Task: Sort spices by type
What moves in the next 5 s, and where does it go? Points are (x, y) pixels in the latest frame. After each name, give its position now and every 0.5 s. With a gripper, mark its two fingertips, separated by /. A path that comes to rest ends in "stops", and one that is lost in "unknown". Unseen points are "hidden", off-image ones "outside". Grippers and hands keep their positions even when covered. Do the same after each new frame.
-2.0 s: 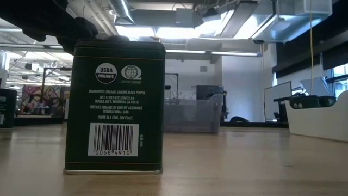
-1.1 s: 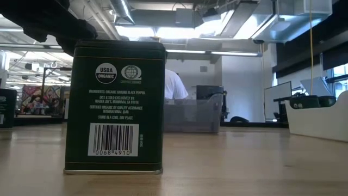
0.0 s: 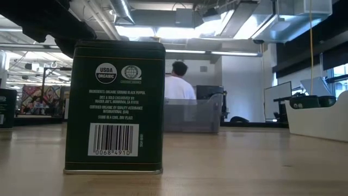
green black pepper tin: (115, 107) (115, 107) (115, 107) (115, 107) (115, 107) (150, 102) (176, 94) (184, 88) (191, 81) (229, 43) (287, 37)
robot's left gripper: (110, 57)/(93, 40) (117, 32)/(93, 0) (126, 37)/outside (127, 70)/(81, 30) (136, 90)/(110, 71) (150, 84)/(142, 79) (184, 80)/(181, 77) (187, 75)/(185, 71) (174, 72)/(167, 63) (117, 88)/(105, 86) (118, 91)/(109, 91)
robot's right gripper: outside outside/(295, 9) outside/(270, 22) (273, 15)/(265, 34) (273, 30)/(264, 44) (271, 22)/(262, 41) (210, 69)/(208, 76) (184, 76)/(185, 82) (183, 72)/(185, 75) (234, 30)/(235, 32) (288, 27)/(291, 28)

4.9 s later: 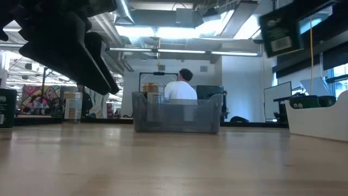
green black pepper tin: (281, 32) (311, 58) (341, 82) (344, 100) (346, 112) hidden hidden hidden hidden hidden hidden
robot's left gripper: (117, 92)/(108, 92) (119, 90)/(110, 89) (119, 90)/(111, 90) (120, 90)/(111, 90) (120, 90)/(111, 90) (120, 90)/(111, 90) (129, 83)/(123, 81) (140, 72)/(123, 60) (159, 71)/(153, 55) (82, 60)/(76, 60) (44, 68)/(40, 78)
robot's right gripper: (280, 25)/(283, 26) (311, 53)/(315, 53) (345, 72)/outside outside outside outside (305, 29)/(307, 41) (266, 37)/(266, 44) (257, 51)/(259, 54) stops

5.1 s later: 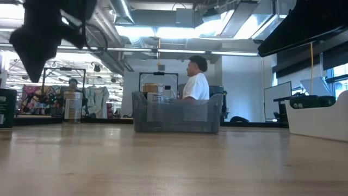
green black pepper tin: (2, 109) (2, 109) (2, 109) (1, 109) (1, 109) (23, 101) (73, 79) (118, 85) (125, 96) (139, 108) (144, 111)
robot's left gripper: (40, 72)/(35, 82) (22, 88)/(15, 98) (12, 92)/(5, 101) (6, 94)/outside (11, 99)/(6, 101) (38, 91)/(34, 91) (86, 68)/(78, 61) (129, 67)/(117, 61) (124, 82)/(109, 80) (149, 77)/(129, 70) (109, 43)/(82, 36)
robot's right gripper: (259, 52)/(260, 55) (258, 52)/(260, 55) (258, 50)/(259, 54) (257, 50)/(259, 54) (256, 49)/(258, 53) (256, 49)/(258, 52) (256, 48)/(257, 52) (256, 48)/(258, 52) (256, 49)/(258, 52) (256, 49)/(258, 52) (246, 27)/(247, 39)

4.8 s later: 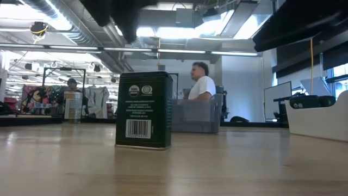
green black pepper tin: (144, 111) (144, 111) (145, 109) (145, 107) (172, 82) (237, 21) (296, 50) (328, 72) (327, 80) (326, 89) (327, 97)
robot's left gripper: (131, 42)/(105, 28) (86, 80)/(58, 77) (94, 116)/(75, 118) (101, 112)/(85, 114) (101, 113)/(85, 115) (101, 113)/(85, 115) (103, 111)/(88, 114) (104, 111)/(89, 113) stops
robot's right gripper: (253, 42)/(255, 50) (204, 23)/(206, 37) (145, 75)/(159, 84) (141, 94)/(151, 97) (162, 60)/(168, 63) (237, 6)/(239, 12) (291, 46)/(293, 49) (336, 54)/(342, 56) (318, 76)/(324, 78) (331, 71)/(338, 72) (322, 95)/(329, 96)

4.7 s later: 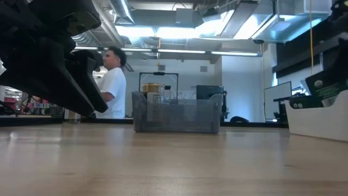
green black pepper tin: (328, 91) (326, 100) (324, 109) (323, 113) stops
green black pepper tin: hidden hidden hidden hidden hidden hidden (176, 112) (181, 98) (190, 76) (199, 54) (238, 17)
robot's left gripper: (105, 110)/(92, 113) (105, 110)/(92, 113) (106, 109)/(92, 112) (130, 104)/(123, 105) (128, 104)/(120, 106) (132, 102)/(124, 104) (141, 104)/(135, 110) (145, 106)/(144, 112) (146, 106)/(144, 113) (143, 106)/(141, 112) (140, 105)/(135, 110)
robot's right gripper: (326, 81)/(333, 82) (320, 96)/(328, 97) (320, 48)/(329, 50) (260, 29)/(263, 33) (201, 58)/(207, 57) (186, 73)/(194, 73) (178, 92)/(185, 93) (176, 108)/(183, 107) (176, 113)/(179, 112) (187, 74)/(189, 73) (235, 11)/(237, 14)

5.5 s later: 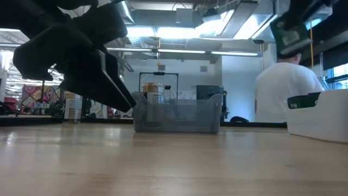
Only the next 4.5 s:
green black pepper tin: (290, 34) (322, 65) (334, 84) (323, 92) hidden hidden hidden hidden hidden hidden
robot's left gripper: (134, 105)/(128, 109) (134, 105)/(128, 109) (134, 106)/(128, 110) (134, 106)/(128, 110) (134, 106)/(128, 110) (135, 105)/(129, 109) (135, 105)/(129, 108) (155, 94)/(147, 89) (94, 45)/(74, 36) (27, 59)/(3, 56)
robot's right gripper: (286, 30)/(290, 31) (316, 64)/(322, 63) (333, 80)/(340, 79) (321, 88)/(329, 87) (316, 94)/(323, 92) (310, 91)/(324, 87) (255, 52)/(264, 58) (230, 64)/(236, 67) (230, 66)/(236, 69) (227, 65)/(234, 69)

